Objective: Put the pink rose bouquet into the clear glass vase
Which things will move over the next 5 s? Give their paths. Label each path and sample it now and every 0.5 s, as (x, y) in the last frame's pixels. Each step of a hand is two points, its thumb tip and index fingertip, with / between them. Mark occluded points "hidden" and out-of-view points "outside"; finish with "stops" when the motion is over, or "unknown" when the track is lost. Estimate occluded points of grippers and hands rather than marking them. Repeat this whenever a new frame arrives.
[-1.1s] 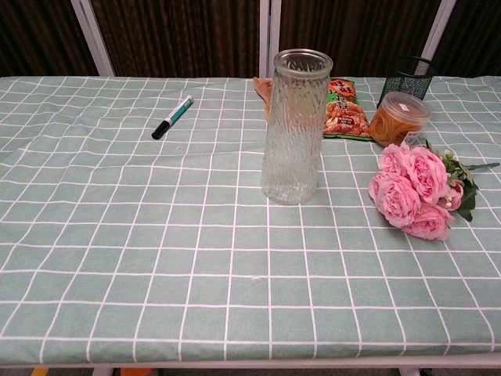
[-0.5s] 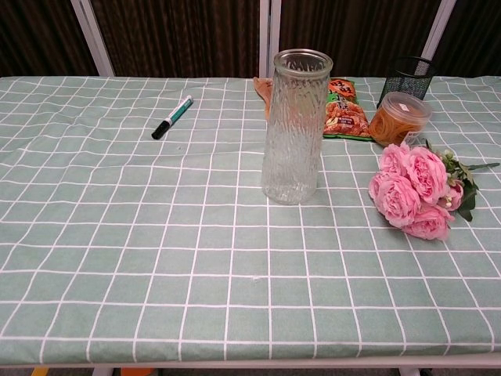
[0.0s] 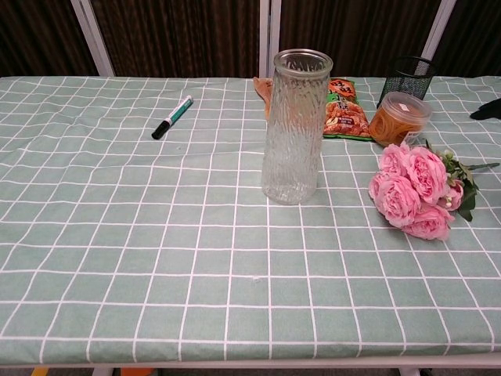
pink rose bouquet: (423, 189) (422, 189) (419, 187) (428, 174) (448, 143) hidden (341, 2) (316, 2) (308, 10) (303, 27) (311, 32)
five-fingered robot hand: (499, 192)/(470, 117) (449, 211)/(391, 144) (435, 205)/(372, 145) (433, 191)/(392, 147) (443, 162)/(407, 114) outside outside outside outside (323, 17)/(319, 0) (337, 36)/(344, 0)

